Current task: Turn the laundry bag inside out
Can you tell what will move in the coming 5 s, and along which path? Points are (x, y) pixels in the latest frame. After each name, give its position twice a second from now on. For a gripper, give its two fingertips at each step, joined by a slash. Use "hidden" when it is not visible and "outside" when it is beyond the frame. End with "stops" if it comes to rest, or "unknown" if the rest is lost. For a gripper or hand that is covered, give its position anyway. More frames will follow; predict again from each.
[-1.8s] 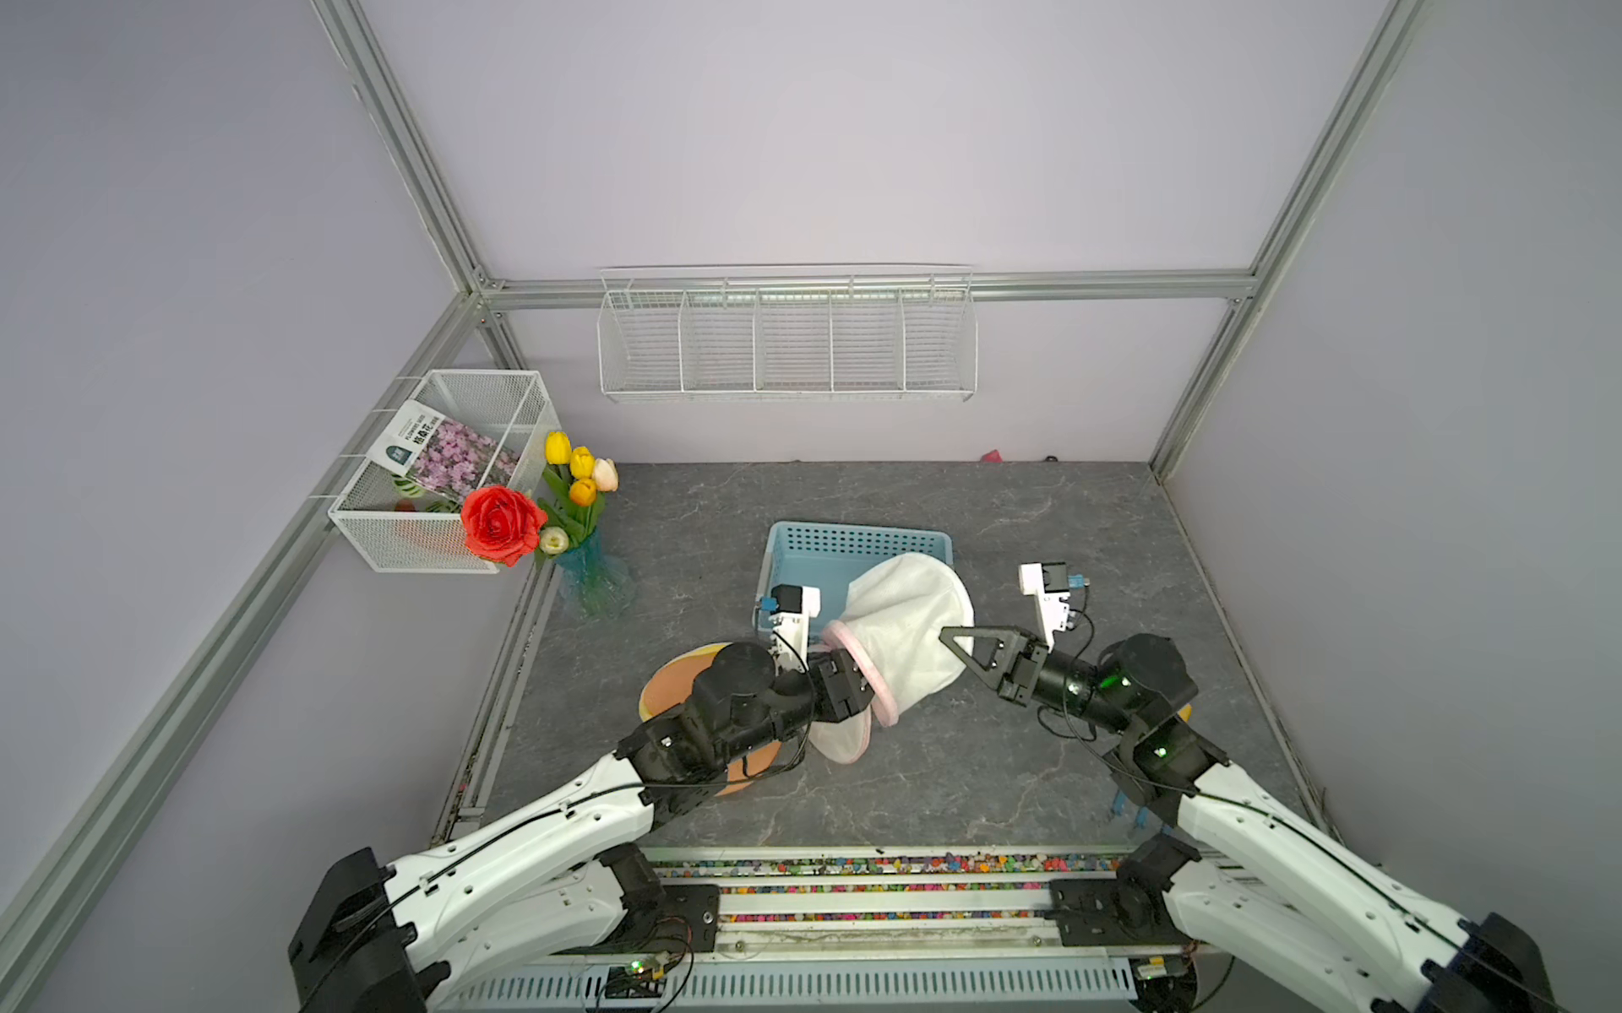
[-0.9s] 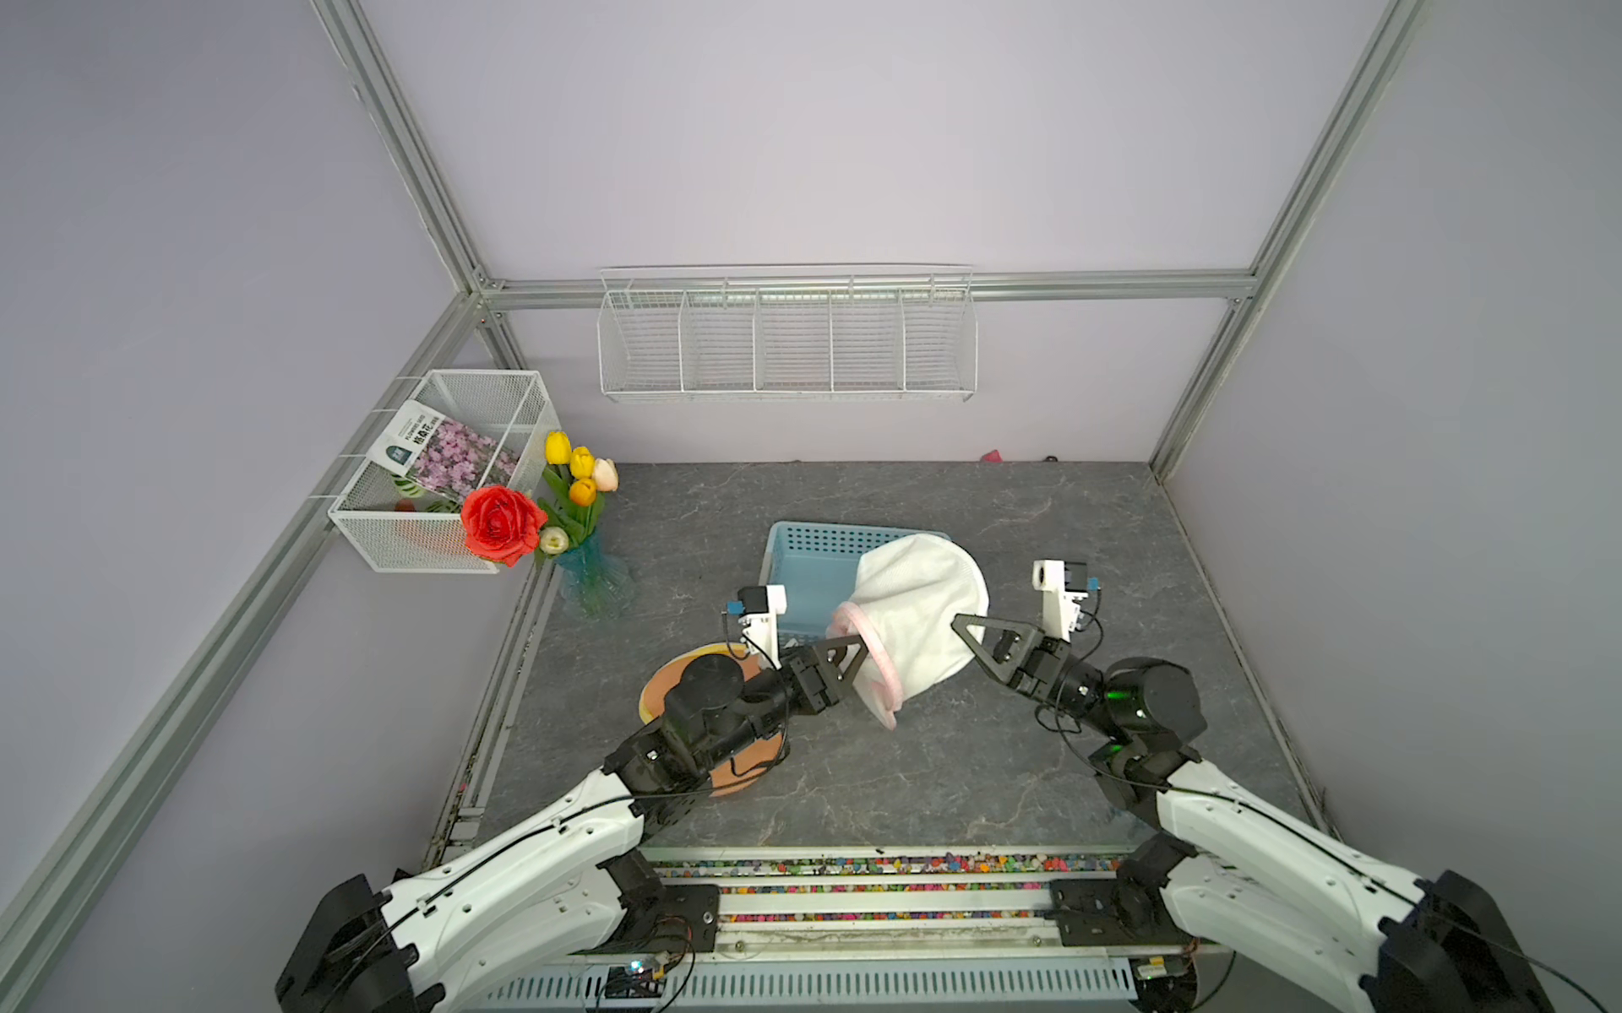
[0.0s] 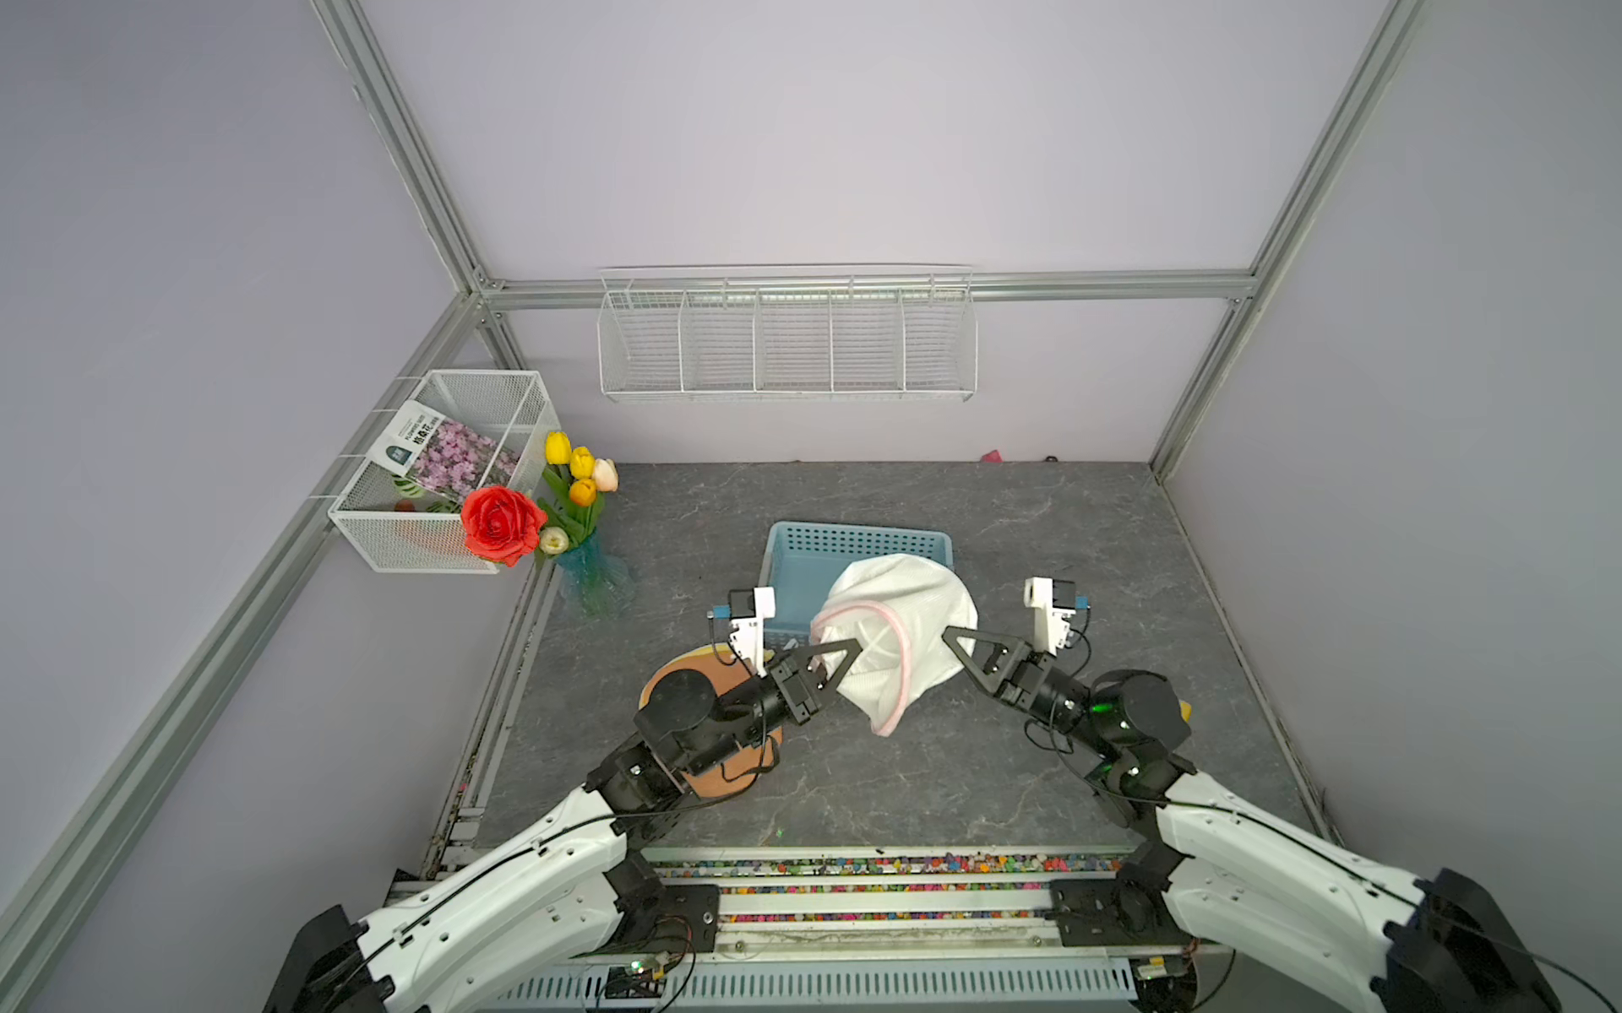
white mesh laundry bag with pink trim: (892, 633) (877, 671) (907, 714) (911, 726) (897, 719) (880, 697) (869, 648) (853, 618) stops
robot's left gripper: (854, 645)/(856, 645) (853, 663)/(857, 663) (887, 700)/(891, 702) (892, 716)/(896, 718) (855, 713)/(859, 716) (824, 686)/(827, 688) (831, 625)/(835, 627) (832, 623)/(836, 624) (830, 620)/(834, 622) (819, 623)/(824, 625) (817, 645)/(820, 646)
robot's right gripper: (944, 632)/(943, 632) (987, 652)/(1004, 642) (901, 687)/(923, 661) (912, 672)/(913, 671) (942, 661)/(943, 660) (933, 699)/(934, 699) (965, 681)/(981, 670) (894, 649)/(907, 643) (871, 642)/(889, 640) (883, 657)/(883, 657) (902, 688)/(902, 688)

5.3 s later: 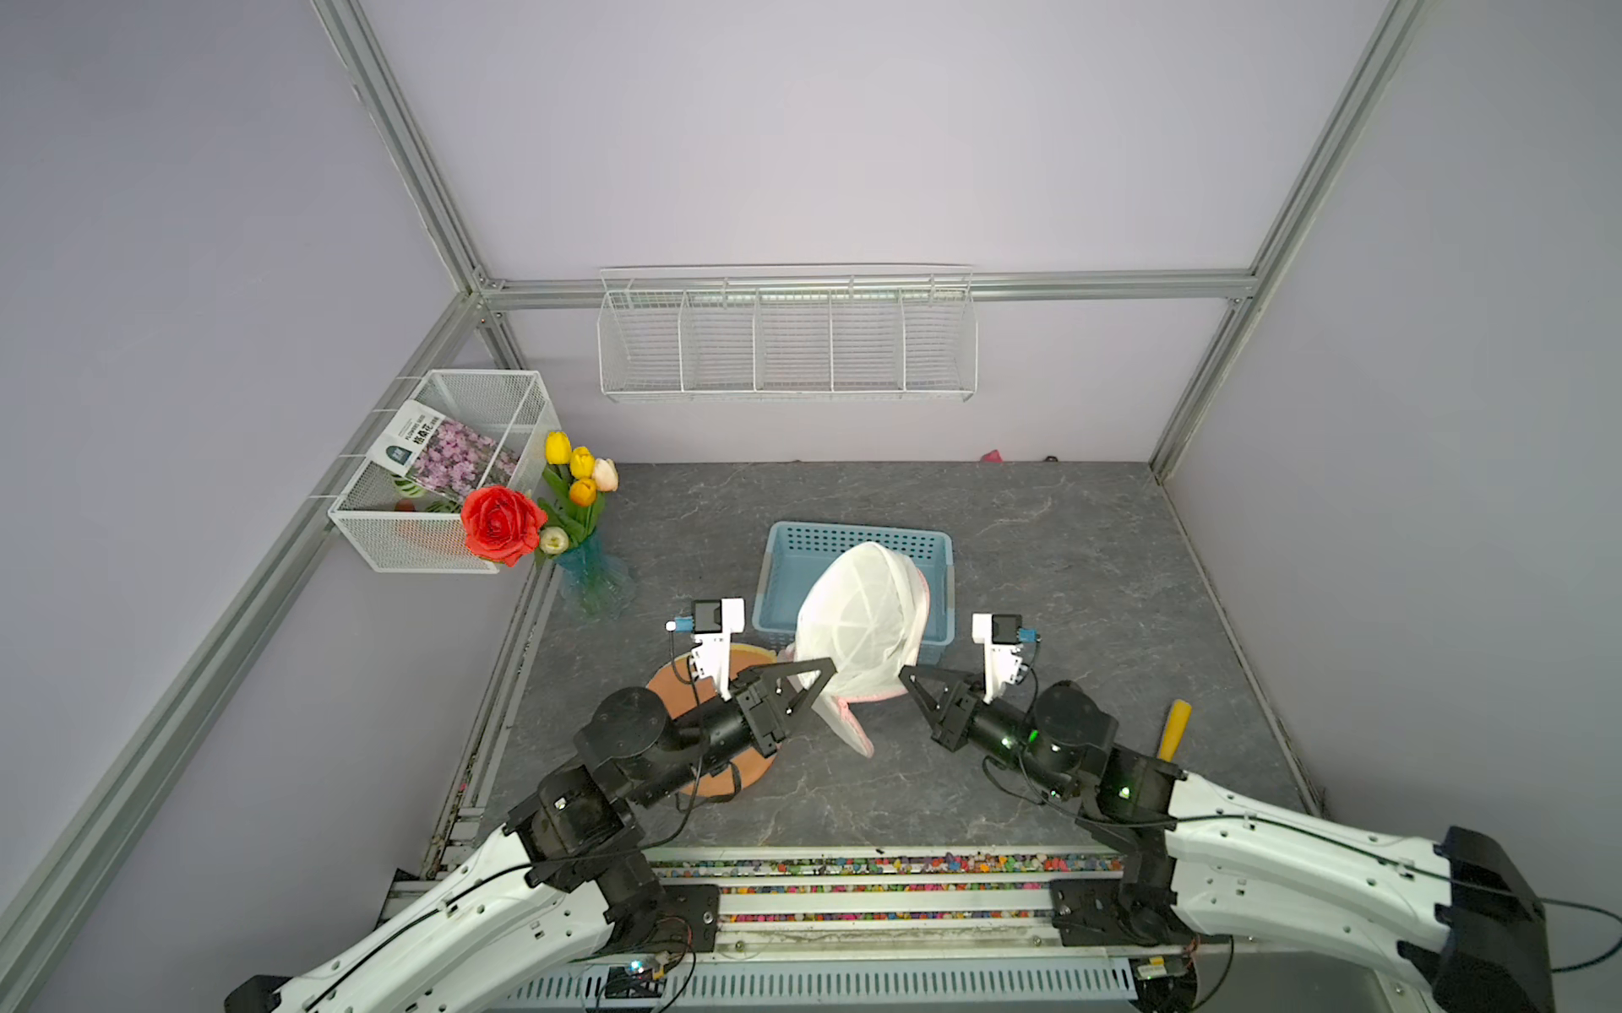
white mesh laundry bag with pink trim: (862, 628) (872, 686) (877, 699) (886, 697) (881, 699) (882, 699) (886, 694) (861, 694) (863, 692) (899, 666) (900, 624)
robot's left gripper: (827, 663)/(829, 663) (836, 678)/(837, 678) (832, 695)/(833, 696) (841, 695)/(842, 696) (843, 697)/(844, 699) (842, 705)/(842, 707) (832, 685)/(833, 685) (819, 687)/(820, 689) (817, 687)/(817, 689) (828, 676)/(835, 681) (832, 689)/(846, 689)
robot's right gripper: (903, 670)/(904, 670) (951, 637)/(963, 638) (975, 650)/(984, 643) (981, 691)/(980, 671) (912, 692)/(923, 674) (916, 693)/(928, 675) (924, 675)/(924, 675) (924, 678)/(943, 667) (929, 705)/(935, 684) (921, 661)/(921, 660) (921, 610)/(921, 610)

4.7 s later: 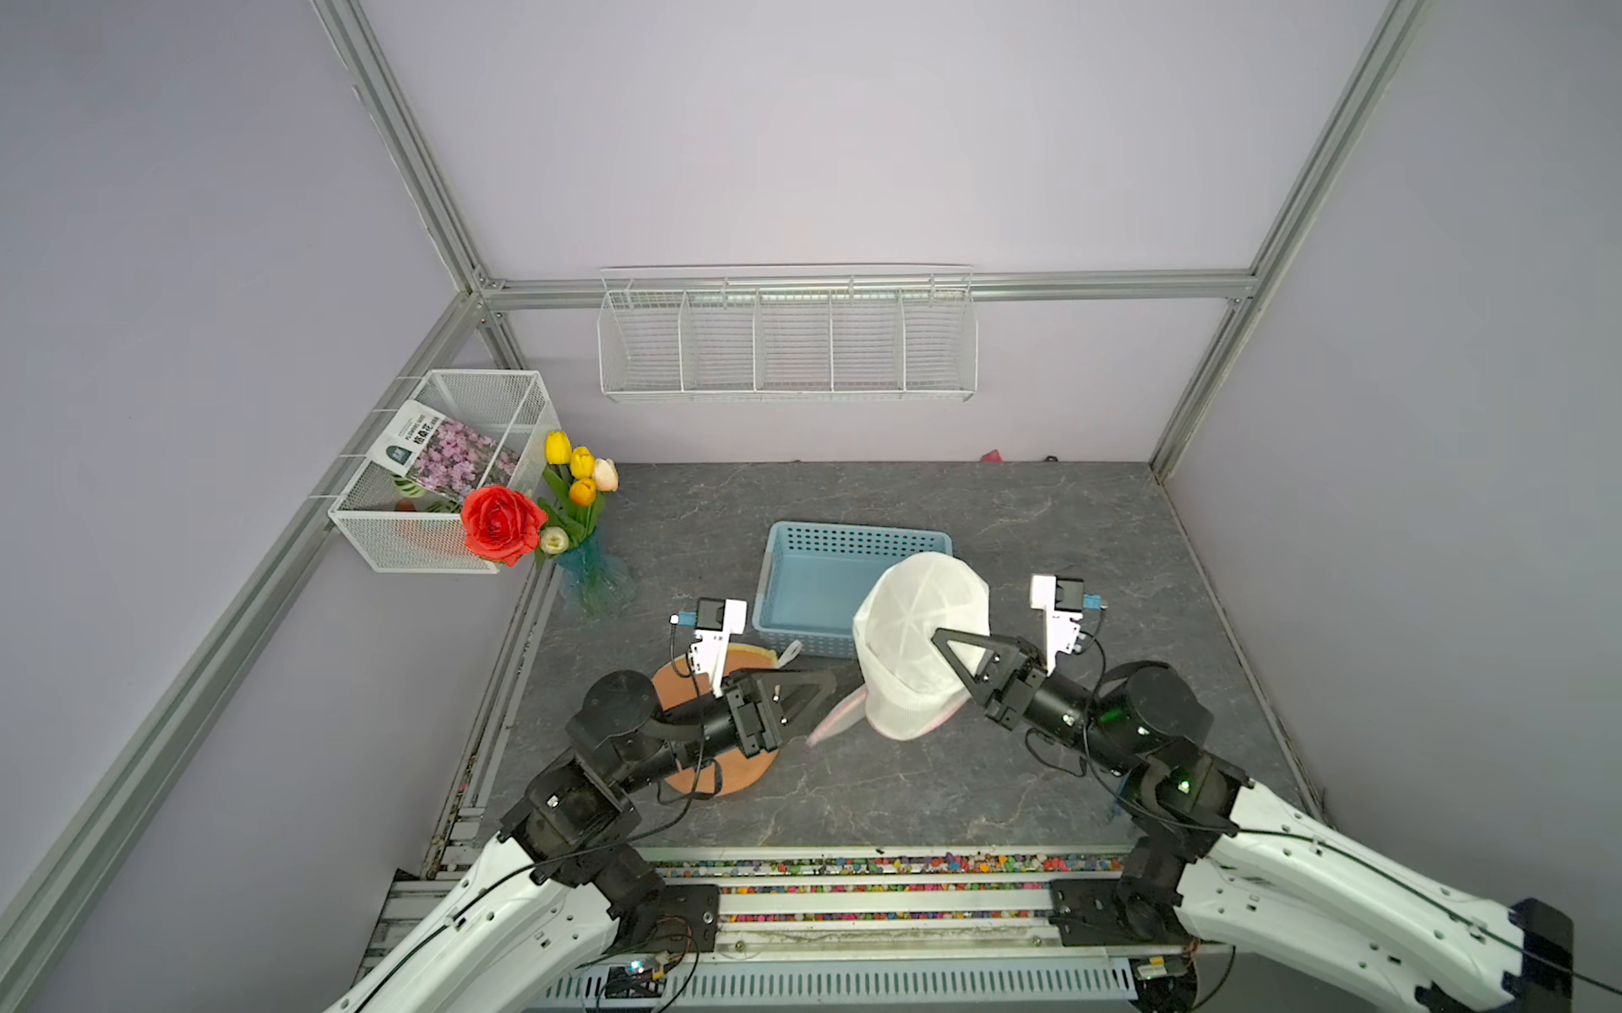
white mesh laundry bag with pink trim: (915, 648) (890, 608) (869, 575) (917, 585) (893, 631) (877, 648) (887, 671) (875, 663) (864, 655) (834, 636) (834, 650)
robot's left gripper: (815, 675)/(832, 680) (848, 681)/(860, 679) (852, 670)/(853, 670) (822, 677)/(834, 685) (806, 645)/(832, 654) (834, 639)/(838, 640) (801, 638)/(822, 643) (807, 643)/(828, 648) (825, 633)/(827, 635) (812, 611)/(813, 610) (818, 617)/(820, 616)
robot's right gripper: (934, 634)/(934, 634) (905, 600)/(905, 600) (890, 573)/(889, 573) (939, 574)/(938, 574) (914, 633)/(914, 632) (901, 640)/(900, 640) (916, 639)/(916, 639) (926, 630)/(925, 630) (901, 623)/(900, 623) (942, 639)/(951, 631) (829, 723)/(859, 676)

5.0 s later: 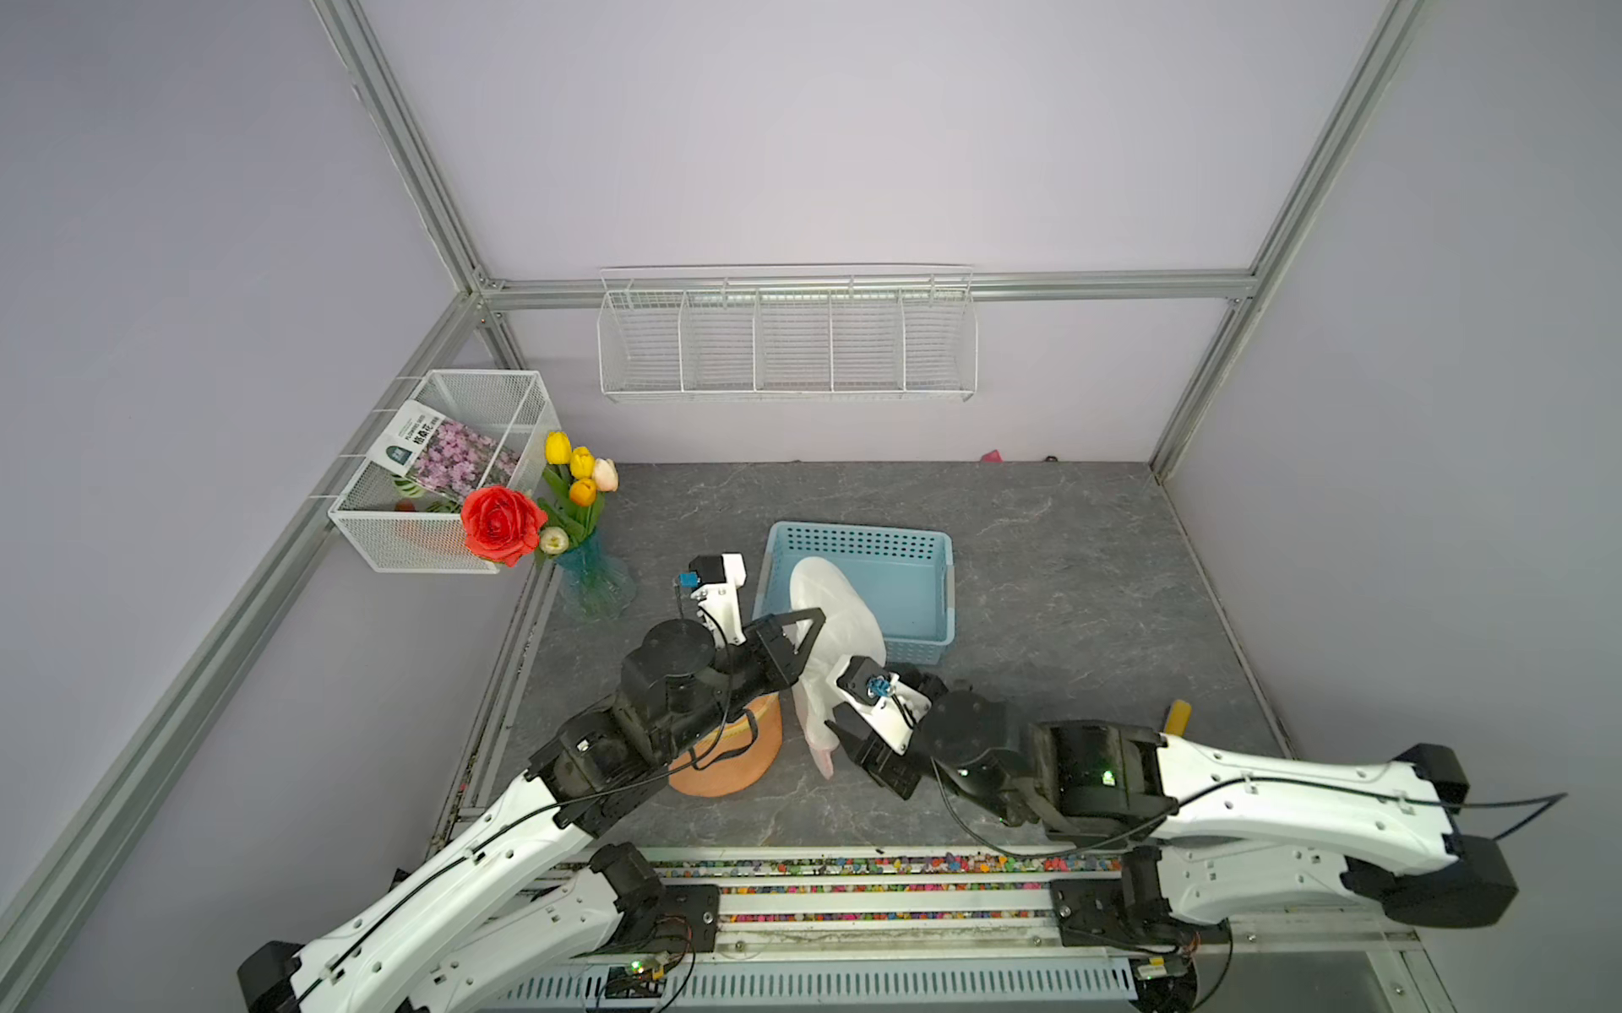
white mesh laundry bag with pink trim: (834, 651) (833, 649) (821, 659) (822, 662) (823, 665) (824, 671) (822, 715) (821, 729) stops
robot's left gripper: (817, 617)/(820, 616) (818, 613)/(820, 612) (793, 624)/(818, 614) (790, 693)/(816, 697) (813, 689)/(835, 696) (831, 696)/(833, 696) (821, 705)/(823, 704) stops
robot's right gripper: (829, 722)/(859, 674) (813, 698)/(847, 655) (873, 635)/(874, 633) (892, 639)/(893, 638) (886, 653)/(887, 652) (873, 644)/(880, 640) (907, 677)/(925, 676) (875, 691)/(894, 693) (859, 686)/(873, 692) (849, 683)/(859, 692) (851, 688)/(858, 694)

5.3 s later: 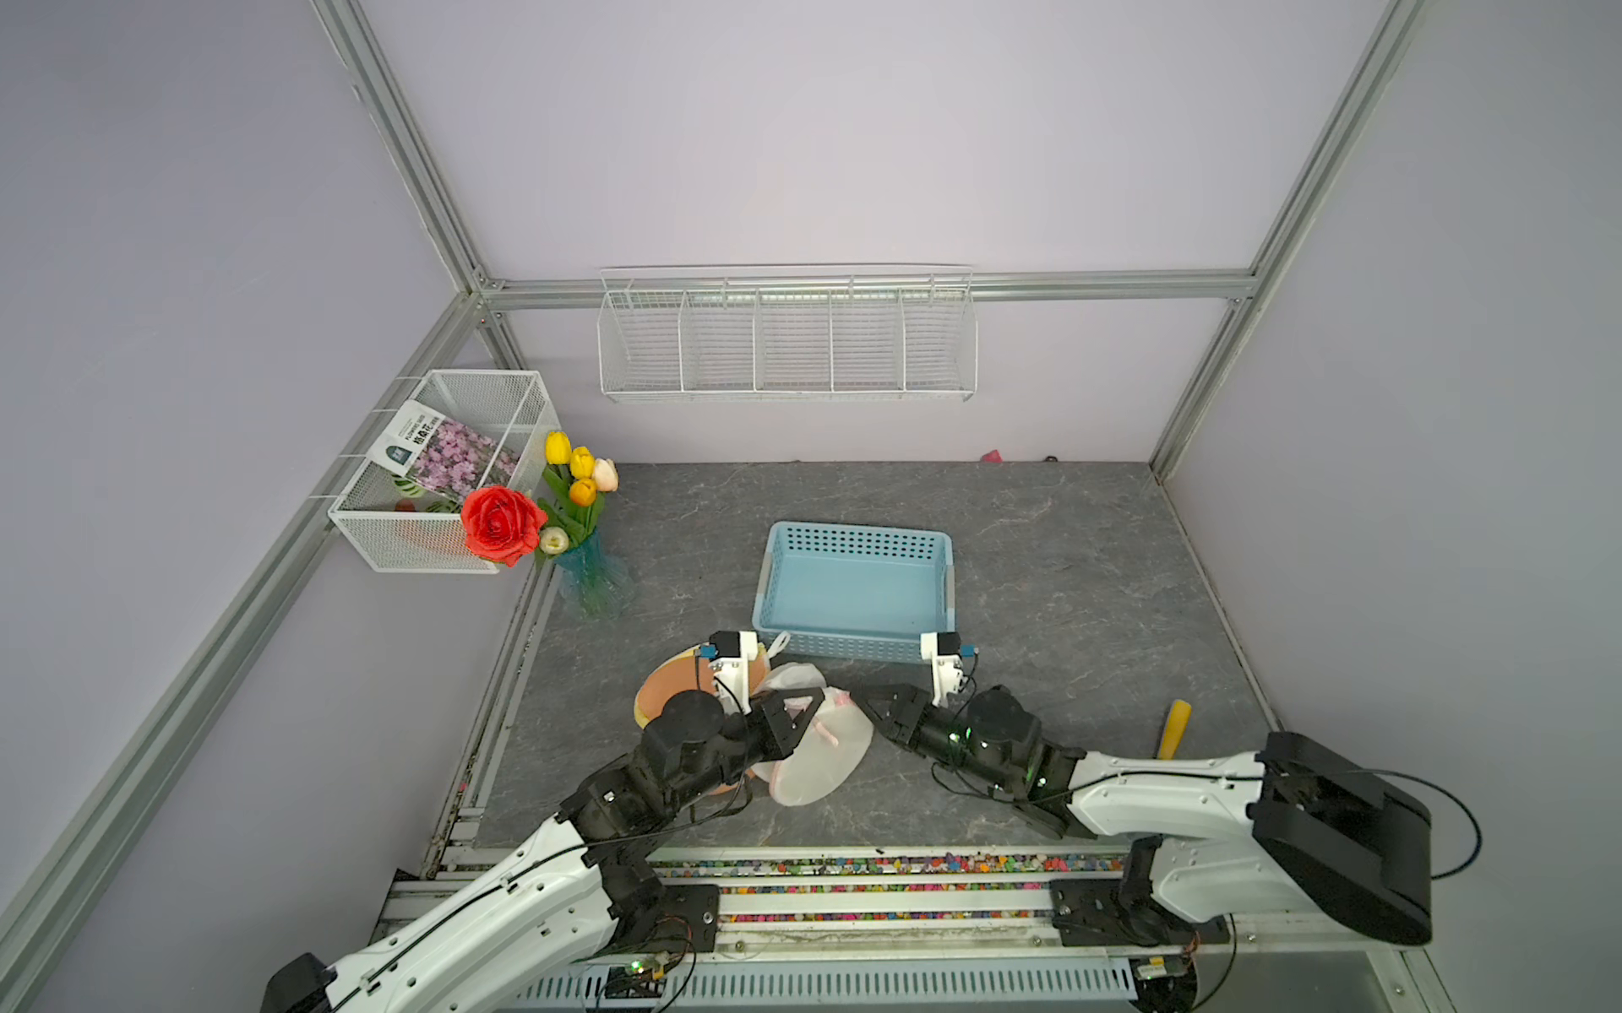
white mesh laundry bag with pink trim: (814, 732) (810, 736) (806, 739) (810, 741) (832, 728) (857, 711) (855, 725) (863, 725) (875, 722) (868, 725) (860, 730)
robot's left gripper: (818, 694)/(820, 694) (818, 694)/(820, 694) (818, 694)/(820, 694) (805, 697)/(807, 697) (826, 704)/(828, 704) (807, 752)/(836, 747) (818, 694)/(852, 694) (864, 656)/(889, 653) (891, 696)/(911, 697) (836, 658)/(867, 657) (835, 630)/(882, 646)
robot's right gripper: (851, 691)/(856, 696) (849, 698)/(854, 703) (847, 706)/(848, 706) (864, 713)/(864, 713) (904, 725)/(905, 726) (909, 690)/(909, 690) (894, 713)/(895, 712) (892, 714)/(893, 713) (907, 688)/(908, 687) (896, 691)/(897, 690) (891, 699)/(892, 698)

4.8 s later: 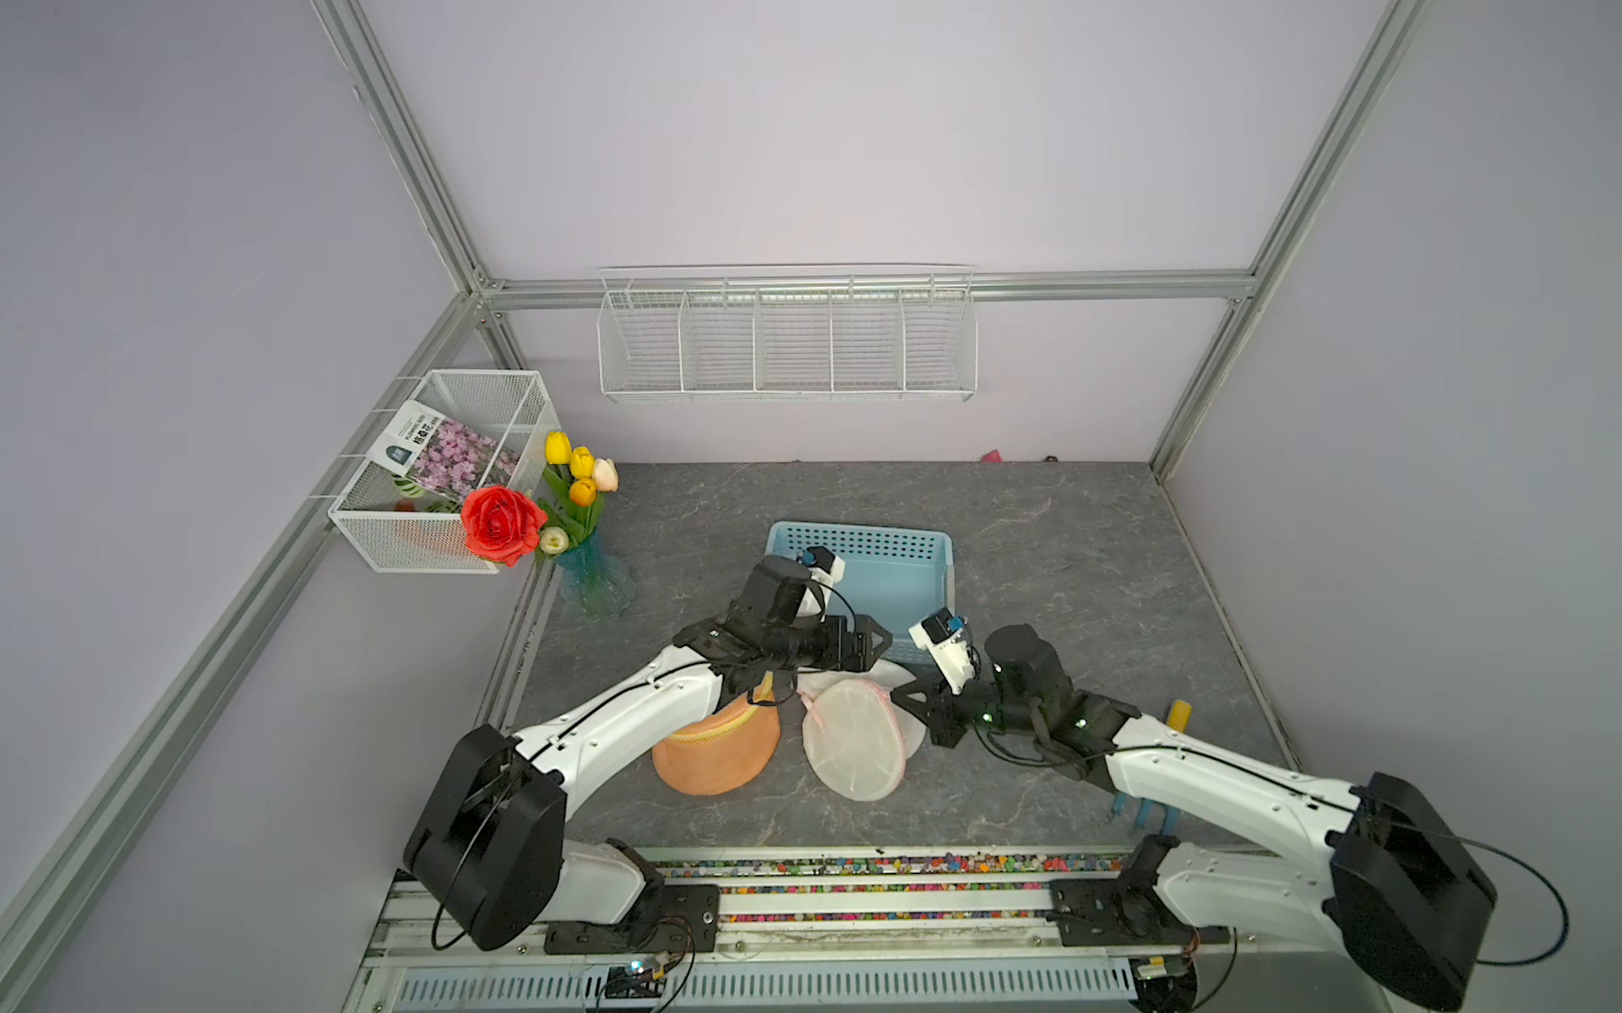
white mesh laundry bag with pink trim: (862, 727) (857, 734) (857, 732) (859, 725) (868, 711) (874, 707) (863, 698) (864, 729) (866, 737) (858, 741) (839, 751)
robot's left gripper: (838, 636)/(890, 642) (842, 687)/(872, 720) (853, 675)/(871, 714) (869, 699)/(870, 703) (876, 688)/(877, 691) (855, 679)/(858, 681) (844, 678)/(847, 679) (823, 694)/(875, 720) (749, 670)/(792, 669) (821, 664)/(866, 660) (856, 654)/(897, 651)
robot's right gripper: (892, 696)/(892, 696) (888, 702)/(888, 701) (875, 703)/(875, 702) (877, 698)/(878, 697) (909, 674)/(910, 673) (943, 695)/(944, 695) (926, 718)/(927, 718) (931, 689)/(932, 688) (932, 692)/(933, 691) (915, 700)/(916, 699) (890, 719)/(890, 718)

